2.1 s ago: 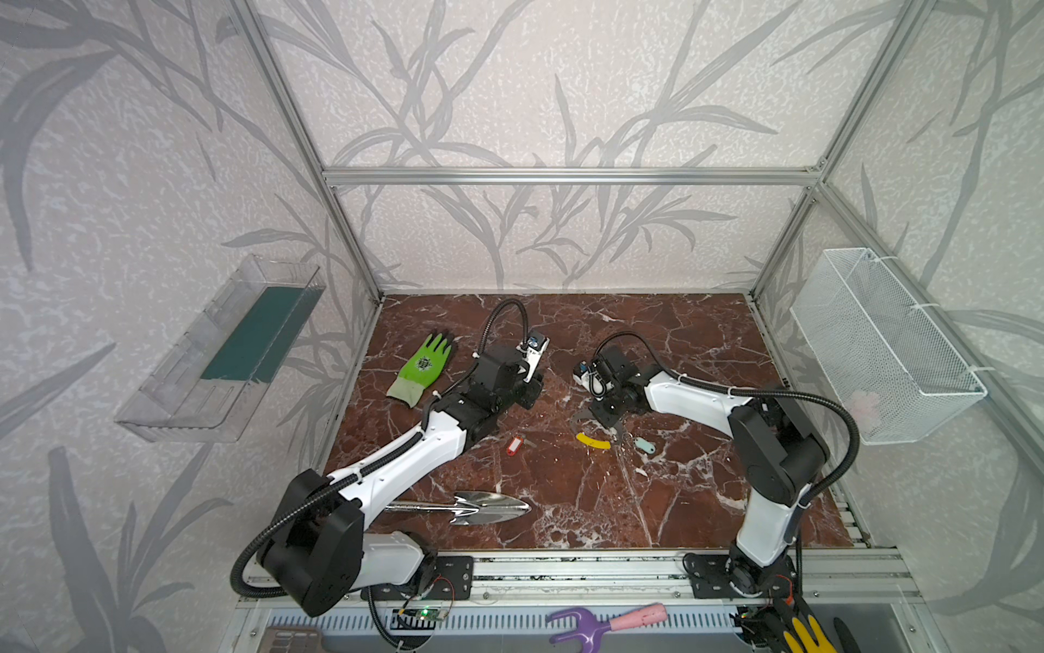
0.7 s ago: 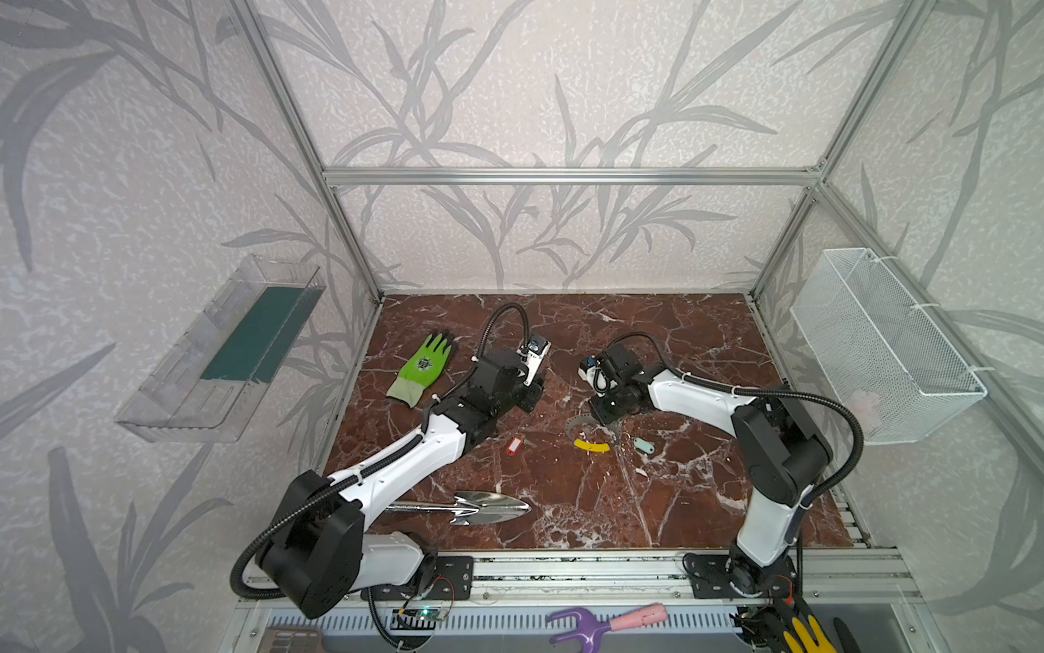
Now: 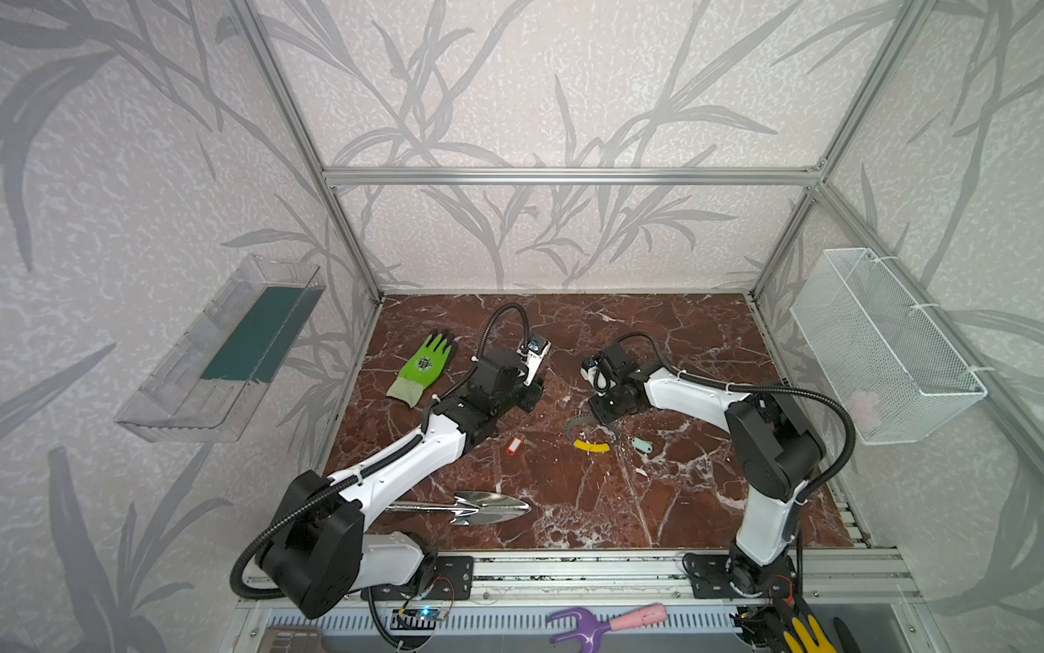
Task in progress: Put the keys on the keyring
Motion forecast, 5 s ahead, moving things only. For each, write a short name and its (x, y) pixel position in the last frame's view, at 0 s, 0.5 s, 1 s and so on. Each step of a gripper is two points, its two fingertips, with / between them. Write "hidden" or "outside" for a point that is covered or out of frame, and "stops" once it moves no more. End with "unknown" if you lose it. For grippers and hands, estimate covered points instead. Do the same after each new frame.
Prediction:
keyring with yellow sleeve: (592, 441) (592, 441) (593, 438) (597, 429) (600, 421) (598, 419) (604, 422) stops
key with light blue tag: (639, 444) (639, 444) (632, 440) (613, 430) (594, 421) hidden hidden hidden hidden hidden (590, 408)
left gripper: (538, 397)/(528, 406) (538, 397)/(528, 406) (545, 396)/(537, 405) (562, 396)/(557, 403) (579, 395)/(577, 400) (595, 395)/(595, 399) (599, 397)/(599, 400) (601, 398)/(601, 401) stops
right gripper: (602, 423)/(607, 424) (601, 422)/(606, 423) (601, 416)/(605, 418) (601, 404)/(604, 407) (602, 392)/(603, 395) (604, 388)/(604, 391) (607, 392)/(607, 395) (609, 391)/(609, 395) (617, 387)/(617, 395) stops

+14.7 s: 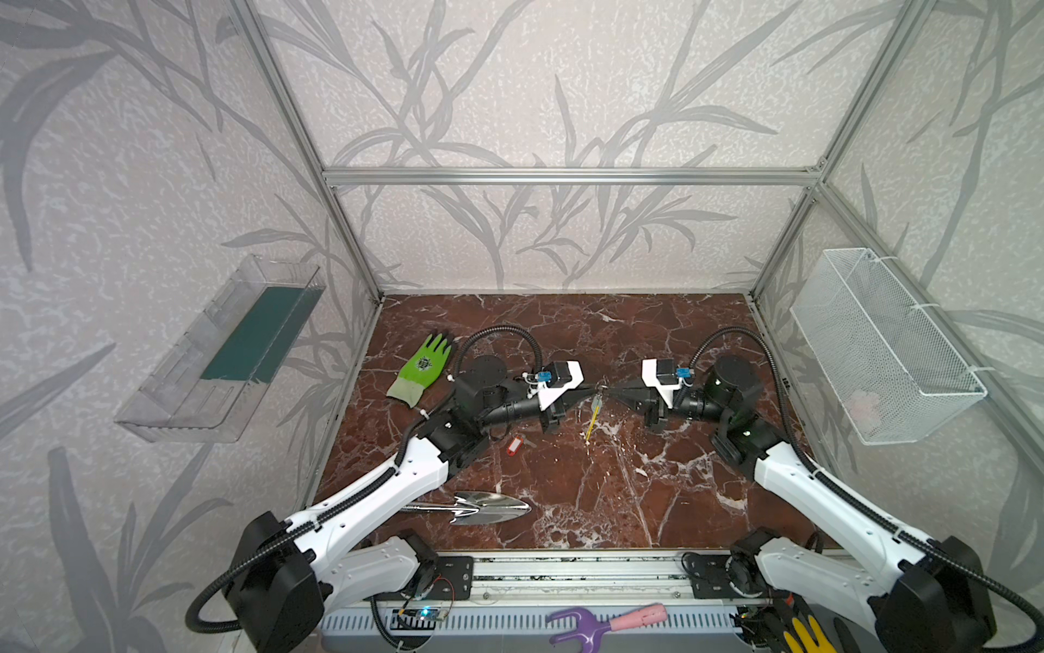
keyring with yellow sleeve: (594, 415) (594, 415) (593, 413) (582, 402) (538, 381) (512, 370) (511, 374) (502, 380) (504, 380) (508, 377) (515, 378)
key with light blue tag: (597, 402) (601, 407) (601, 404) (586, 397) (533, 383) (498, 375) stops
key with red tag: (514, 444) (514, 444) (514, 444) (514, 444) (514, 444) (514, 444) (514, 444) (514, 444) (516, 443) (525, 445) (543, 439)
left gripper: (599, 387)/(599, 390) (599, 387)/(599, 390) (598, 383)/(598, 386) (579, 372)/(579, 375) (528, 363)/(528, 366) (497, 358)/(497, 361) stops
right gripper: (608, 385)/(608, 392) (606, 385)/(606, 390) (608, 383)/(608, 390) (600, 389)/(598, 403) (559, 426)/(559, 436) (531, 446)/(533, 455) (520, 444)/(524, 452) (520, 444)/(523, 451) (522, 443)/(525, 447) (530, 439)/(532, 443) (544, 427)/(545, 430)

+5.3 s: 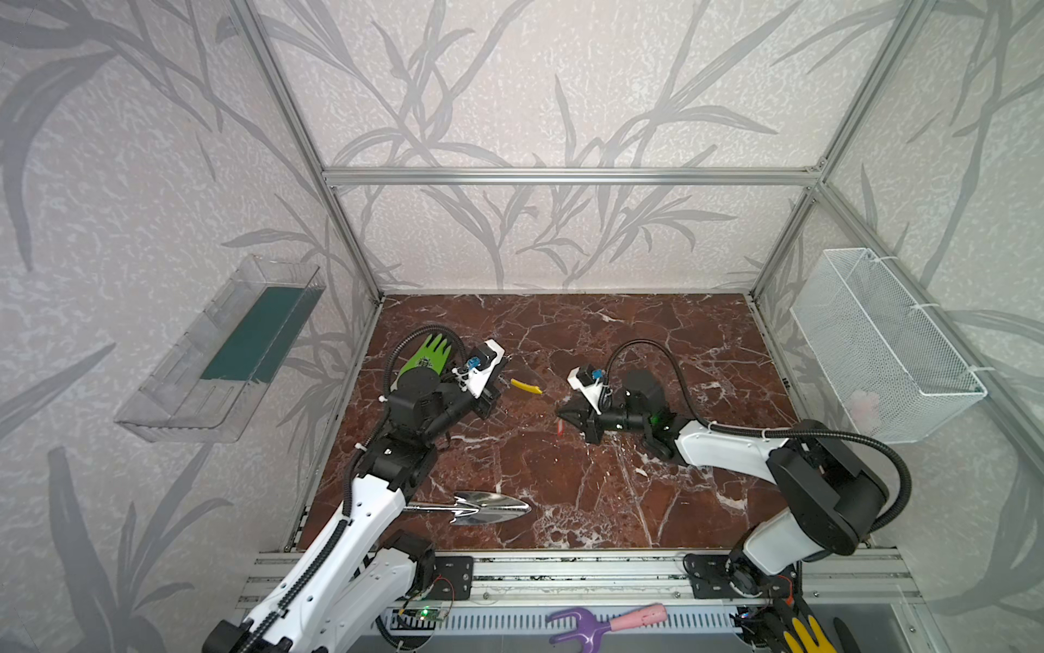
keyring with yellow sleeve: (520, 382) (532, 395) (535, 401) (537, 406) stops
key with light blue tag: (501, 384) (519, 392) (524, 396) (530, 400) stops
key with red tag: (559, 424) (576, 420) hidden hidden hidden (610, 455) stops
left gripper: (507, 362)/(507, 366) (525, 374)/(525, 377) (529, 380)/(529, 383) (533, 386)/(533, 389) stops
right gripper: (556, 411)/(556, 415) (573, 416)/(573, 420) (585, 432)/(587, 435) (598, 448)/(602, 451) (601, 451)/(608, 455) (597, 446)/(608, 452) (600, 451)/(610, 455) stops

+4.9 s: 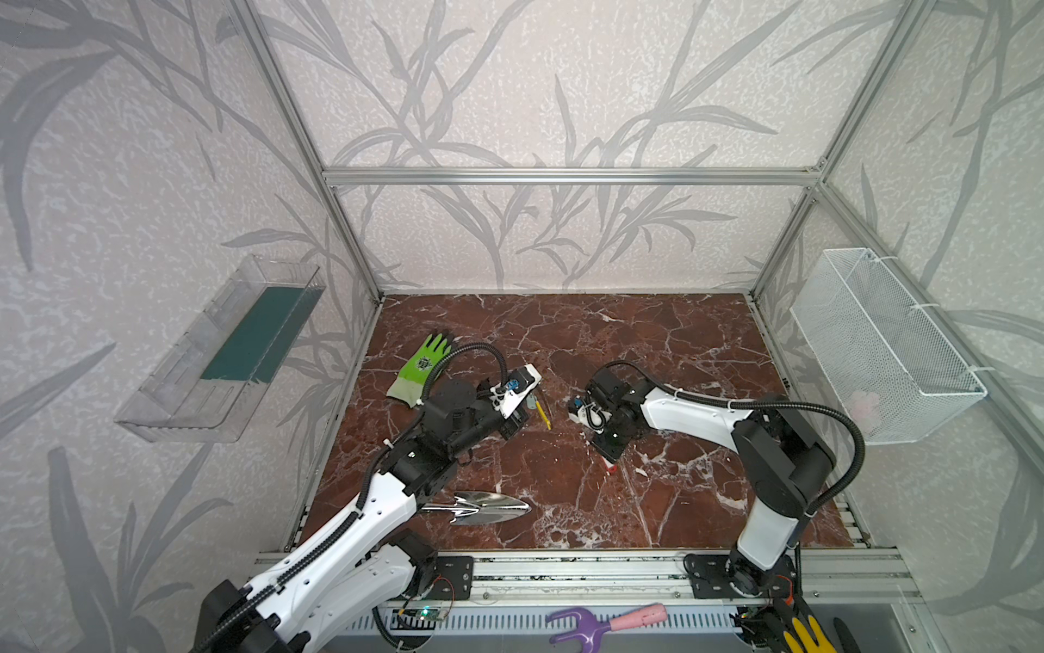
key with red tag: (607, 459) hidden hidden (641, 464) (629, 461) (616, 458) (615, 457) (615, 457) (615, 457) (615, 457) (615, 446)

